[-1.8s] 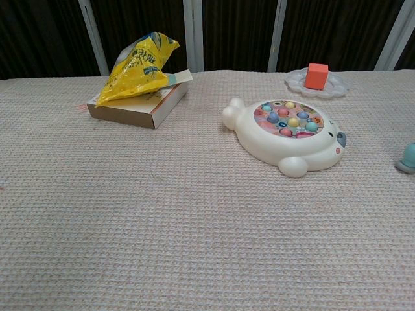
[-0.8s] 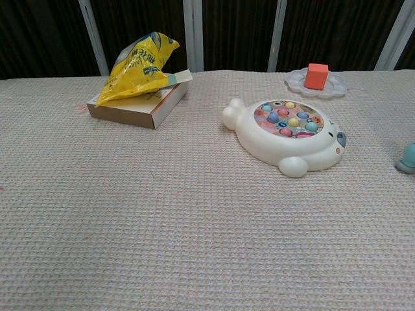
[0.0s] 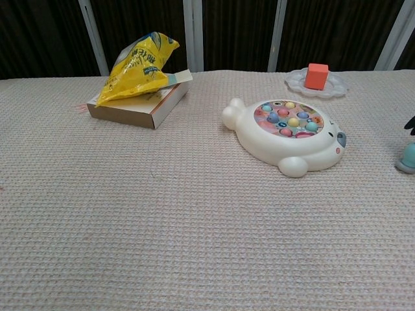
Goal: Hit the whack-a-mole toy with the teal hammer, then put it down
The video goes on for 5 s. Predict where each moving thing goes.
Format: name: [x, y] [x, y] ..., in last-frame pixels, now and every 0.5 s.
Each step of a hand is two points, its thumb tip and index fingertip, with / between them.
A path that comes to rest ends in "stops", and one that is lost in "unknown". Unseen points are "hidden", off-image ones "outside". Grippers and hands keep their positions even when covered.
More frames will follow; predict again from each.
teal toy hammer: [411, 157] [411, 157] [411, 157] [411, 157] [411, 156] [411, 153] [410, 135] [393, 109] [357, 97] [341, 103] [339, 104]
five-fingered robot hand: [414, 143]/[405, 128] [414, 152]/[406, 140] [414, 159]/[407, 149] [414, 159]/[408, 149] [414, 158]/[409, 149] [414, 155]/[412, 149] [414, 137]/[413, 138] [398, 113]/[392, 121] [359, 99]/[356, 105] [342, 105]/[342, 110] [339, 106]/[339, 110]

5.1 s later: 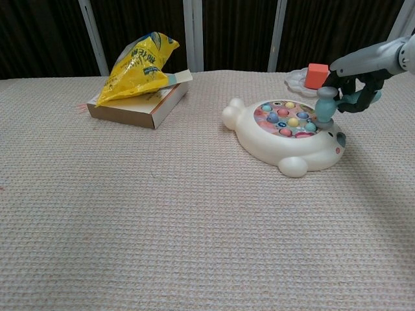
teal toy hammer: [338, 104] [321, 97] [309, 100] [317, 93] [374, 111] [396, 130] [405, 143] [406, 144] stops
five-fingered robot hand: [339, 106]/[338, 110] [320, 99]/[321, 101] [308, 103]/[308, 104] [317, 95]/[317, 97] [377, 113]/[376, 117] [402, 132]/[400, 137] [414, 144]/[411, 149] [414, 146]/[412, 151] [414, 148]/[411, 149] [414, 148]/[401, 143] [414, 139]/[395, 125]

